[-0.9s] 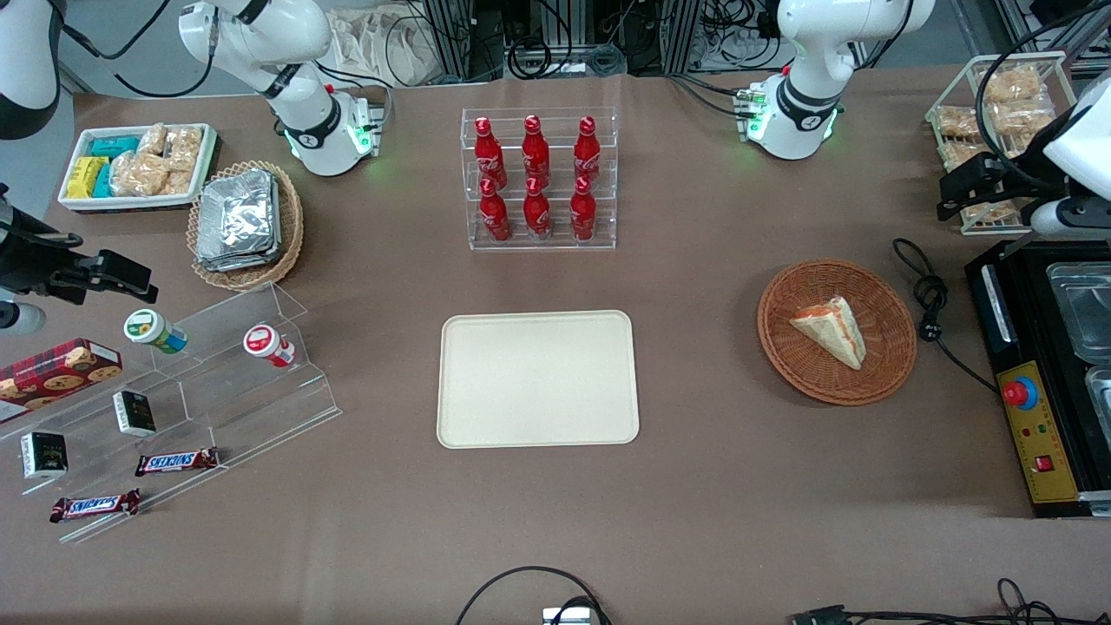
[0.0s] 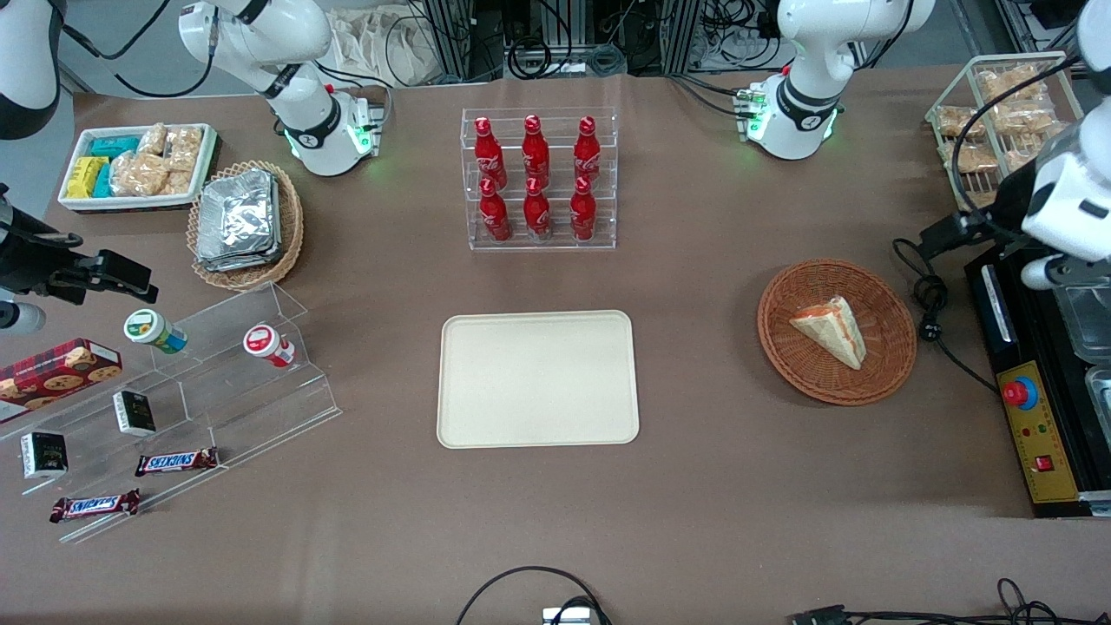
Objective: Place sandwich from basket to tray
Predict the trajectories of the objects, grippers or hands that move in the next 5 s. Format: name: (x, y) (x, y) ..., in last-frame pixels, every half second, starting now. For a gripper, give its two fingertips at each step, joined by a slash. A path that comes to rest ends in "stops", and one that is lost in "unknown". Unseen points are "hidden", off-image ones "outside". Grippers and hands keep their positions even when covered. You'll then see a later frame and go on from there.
triangular sandwich: (833, 330) (833, 330) (833, 330) (833, 330) (833, 330) (832, 329) (831, 329) (826, 329) (806, 331) (769, 329) (723, 326)
gripper: (923, 256)/(988, 239) (879, 293)/(925, 265) (854, 303)/(887, 270) (835, 307)/(864, 275) (825, 320)/(851, 288) (817, 324)/(841, 296) (820, 319)/(829, 308) (818, 310)/(829, 300) (811, 304)/(825, 296) (761, 299)/(775, 295) (717, 291)/(732, 290)

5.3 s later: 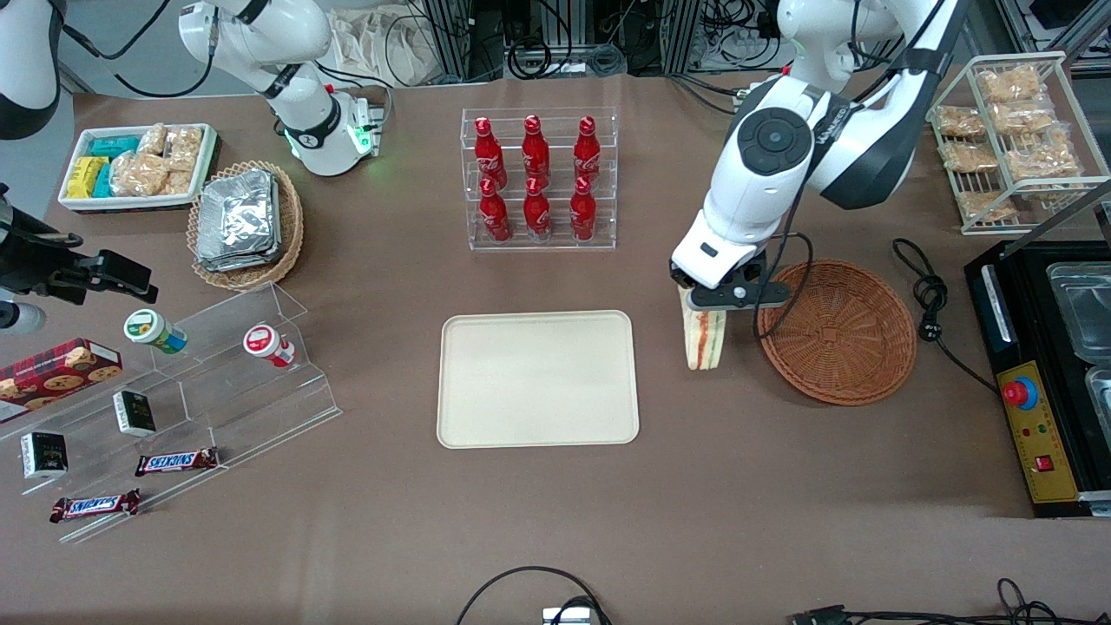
triangular sandwich: (701, 326) (670, 341) (642, 356) (619, 368) (608, 368) stops
gripper: (698, 293)/(713, 292) (664, 309)/(678, 308) (635, 318)/(649, 317) (612, 332)/(624, 331) (603, 337)/(616, 336) (596, 341)/(610, 340) (584, 344)/(619, 340) (585, 364)/(634, 353) (650, 393)/(702, 368) (744, 380)/(800, 351) (805, 352)/(868, 329)

